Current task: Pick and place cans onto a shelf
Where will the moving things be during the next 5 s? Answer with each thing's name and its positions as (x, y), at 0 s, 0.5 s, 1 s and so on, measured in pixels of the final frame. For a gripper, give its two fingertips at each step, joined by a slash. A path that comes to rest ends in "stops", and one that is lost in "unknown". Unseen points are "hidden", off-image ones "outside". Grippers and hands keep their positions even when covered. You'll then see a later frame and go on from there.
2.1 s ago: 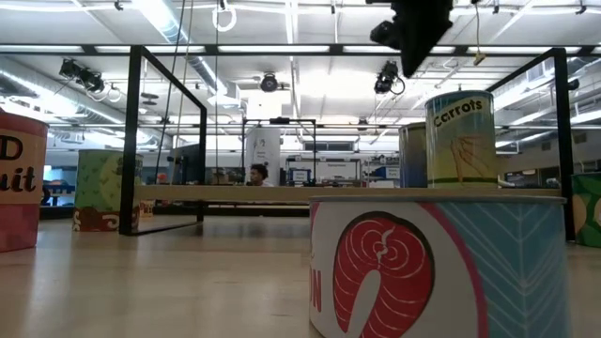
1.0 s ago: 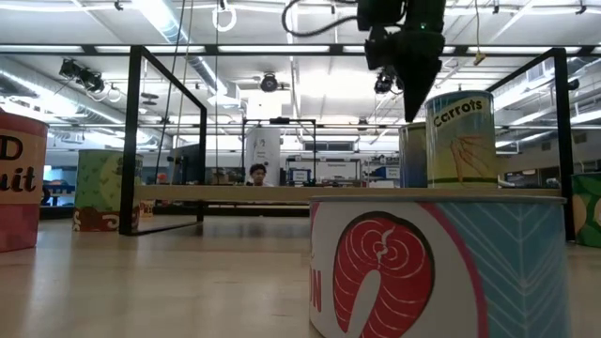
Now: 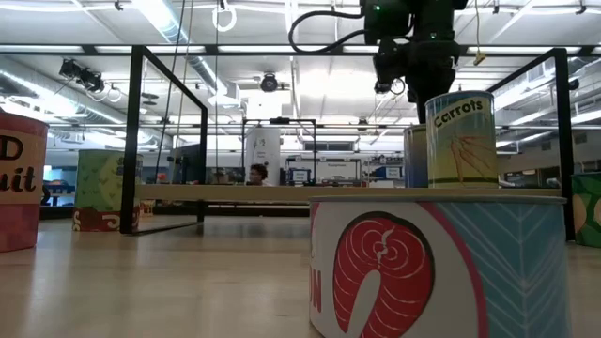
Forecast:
robot's right gripper: (425, 140)/(425, 140) (408, 114)/(408, 114) (381, 52)/(381, 52) outside outside outside outside outside/(591, 203) outside outside outside

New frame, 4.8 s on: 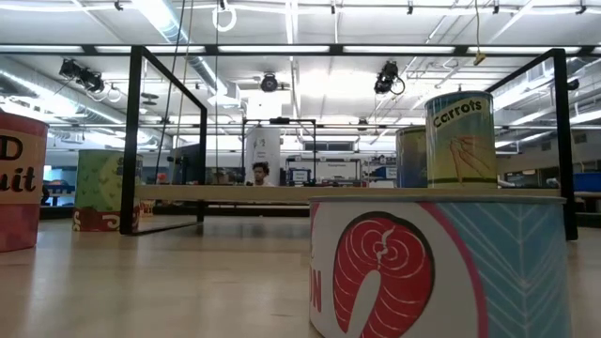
robot's right gripper: outside (292, 63)/(288, 80) (274, 137)/(276, 145) (267, 150)/(269, 160) (269, 145)/(272, 154) (260, 128)/(264, 138) (353, 35)/(355, 50) (463, 50)/(491, 60) (483, 130)/(526, 137) (490, 171)/(533, 175) (486, 178)/(529, 179)

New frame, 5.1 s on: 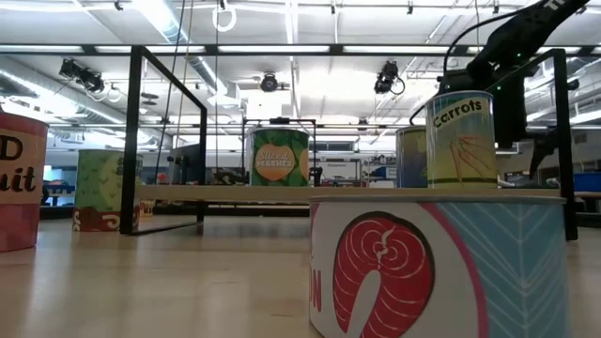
small pinkish can: hidden hidden hidden hidden hidden hidden (329, 96) (291, 138) hidden hidden hidden
robot's left gripper: outside outside outside outside outside (245, 1)/outside (232, 1)/outside outside stops
robot's right gripper: (488, 175)/(531, 177) (496, 170)/(537, 172) (489, 179)/(528, 178) (484, 197)/(533, 194) (487, 205)/(523, 202) (417, 119)/(444, 121) (303, 78)/(333, 85) (264, 145)/(302, 148) (264, 163)/(306, 167) (258, 159)/(306, 163) (250, 87)/(295, 92)

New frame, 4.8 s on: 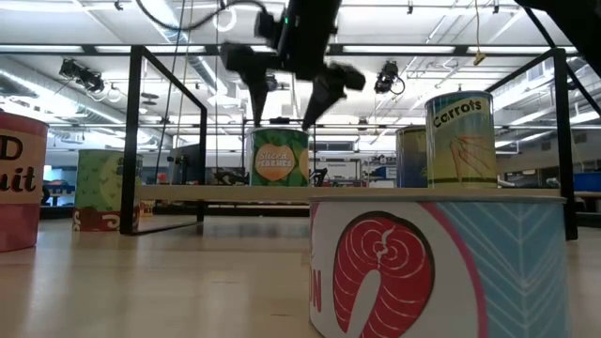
mixed fruit can: (8, 181) (8, 181) (8, 181) (8, 181) (8, 181) (8, 181) (8, 181) (8, 181) (8, 181) (31, 180) (107, 179)
robot's left gripper: outside outside (146, 16)/outside (70, 42)/outside (64, 46)/outside (64, 46)/outside (64, 46)/outside (35, 45)/outside outside outside (112, 217)/(77, 223)
robot's right gripper: (256, 125)/(303, 129) (276, 45)/(311, 50) (302, 29)/(304, 42) (280, 92)/(283, 97) (287, 152)/(287, 152) (285, 160)/(285, 160) (290, 161)/(291, 161) (260, 83)/(260, 83) outside outside outside

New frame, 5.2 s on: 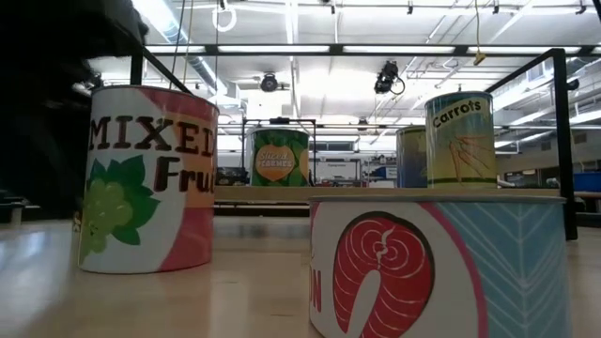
mixed fruit can: (149, 179) (149, 179) (149, 179) (193, 139) (247, 88) (301, 37) (356, 112) (350, 159) (359, 161) stops
robot's left gripper: (106, 208)/(72, 211) outside (30, 116)/outside (35, 116)/outside (47, 50)/(8, 31) (73, 17)/outside (83, 18)/outside (143, 46)/(134, 41) stops
robot's right gripper: outside outside/(175, 47) (103, 29)/(159, 96) (101, 105)/(155, 144) (131, 114)/(161, 142) outside/(279, 3) (348, 95)/(351, 102) (343, 147)/(344, 155) (352, 152)/(353, 156) (344, 136)/(345, 144) (394, 100)/(393, 106)

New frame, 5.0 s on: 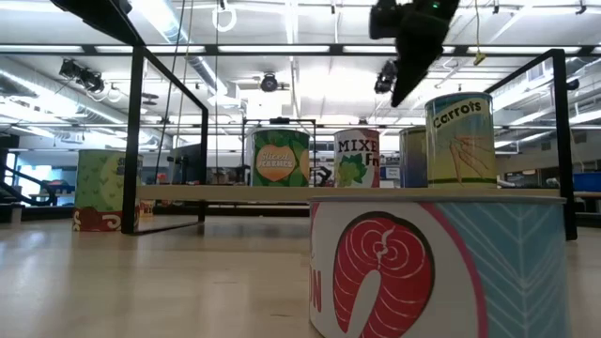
light green and red can: (107, 191) (107, 191) (107, 191) (107, 191) (107, 191) (107, 191) (107, 191) (107, 191) (107, 191) (116, 189) (126, 187)
robot's left gripper: (143, 48)/(136, 42) (146, 47)/(140, 42) (146, 48)/(140, 42) (149, 45)/(144, 40) (153, 42)/(148, 36) (151, 44)/(145, 38) (127, 90)/(120, 86) (117, 137)/(111, 134) (135, 140)/(124, 124) (124, 173)/(104, 159) (116, 173)/(103, 167)
robot's right gripper: (394, 100)/(393, 106) (421, 133)/(421, 133) (422, 134)/(422, 134) (378, 90)/(378, 90) (347, 139)/(347, 140) (349, 142)/(349, 142) (338, 76)/(338, 77) (361, 23)/(361, 23) (374, 26)/(374, 26) (380, 20)/(380, 21) (379, 24)/(379, 25)

